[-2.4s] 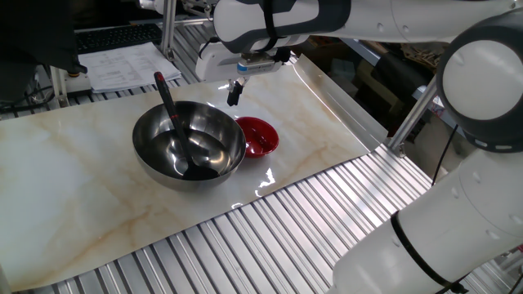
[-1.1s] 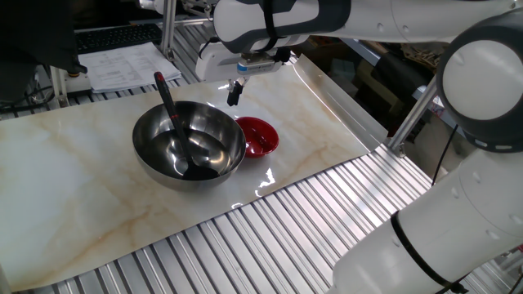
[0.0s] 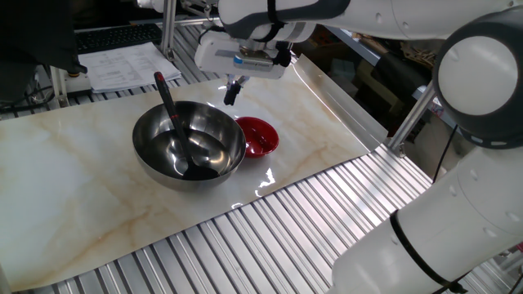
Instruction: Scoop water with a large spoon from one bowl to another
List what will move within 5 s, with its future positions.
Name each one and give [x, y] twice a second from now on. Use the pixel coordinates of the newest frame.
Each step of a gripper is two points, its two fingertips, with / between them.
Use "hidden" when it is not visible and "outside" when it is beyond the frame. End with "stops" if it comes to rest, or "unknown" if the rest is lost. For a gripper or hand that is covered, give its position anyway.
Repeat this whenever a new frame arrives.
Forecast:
gripper: [227, 104]/[227, 104] [216, 99]/[216, 99] [201, 92]/[201, 92] [194, 88]/[194, 88] [193, 87]/[193, 87] [192, 87]/[192, 87] [189, 90]/[189, 90] [183, 99]/[183, 99] [179, 102]/[179, 102] stops

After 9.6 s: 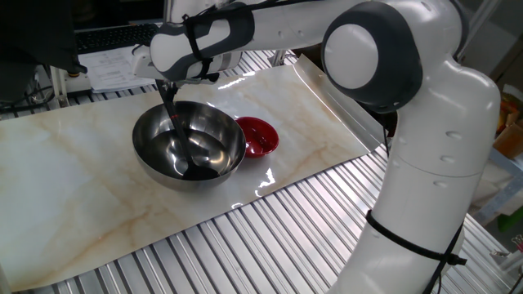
gripper: [168, 100]/[168, 100] [168, 100]/[168, 100] [168, 100]/[168, 100] [168, 100]/[168, 100] [168, 100]/[168, 100] [183, 101]/[152, 100] [179, 100]/[148, 99] [178, 99]/[147, 99] [174, 96]/[144, 97] stops

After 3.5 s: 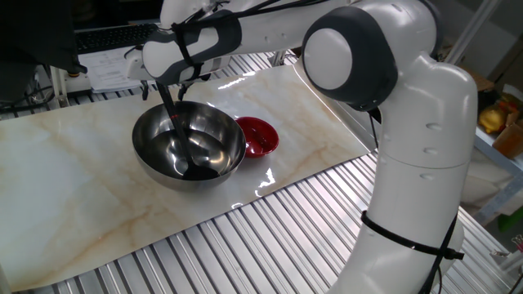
gripper: [178, 99]/[147, 99] [174, 96]/[144, 96] [174, 96]/[143, 97] [174, 96]/[143, 97] [174, 96]/[143, 97] [174, 96]/[143, 97] [174, 96]/[143, 97] [172, 96]/[146, 97] [164, 86]/[156, 87] [166, 80]/[157, 81] [167, 77]/[158, 78]

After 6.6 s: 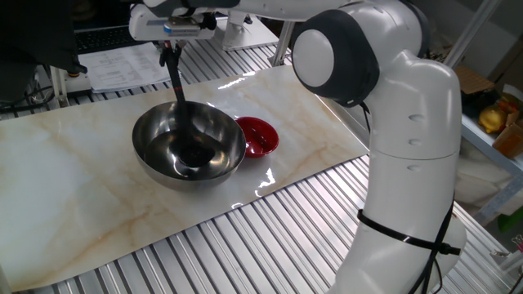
black ladle: [186, 117] [187, 115] [190, 110] [191, 108] [192, 107] [188, 107] [184, 107] [177, 106] stops
gripper: [174, 65]/[165, 66] [176, 64]/[167, 65] [181, 58]/[172, 58] stops

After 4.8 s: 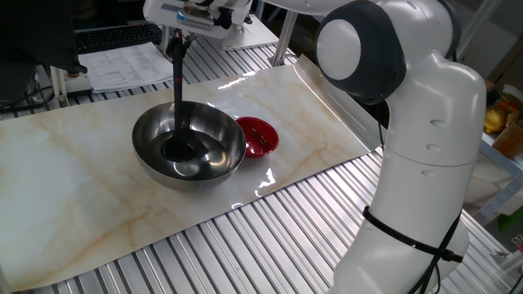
black ladle: [178, 105] [181, 102] [191, 87] [202, 77] [213, 69] [222, 66] [230, 65] [234, 65] stops
gripper: [180, 57]/[171, 55] [182, 56]/[173, 54] [193, 37]/[184, 35] [203, 28]/[194, 25] [213, 19]/[204, 17] [222, 16]/[214, 14] [226, 17]/[218, 16] [230, 17]/[222, 16] stops

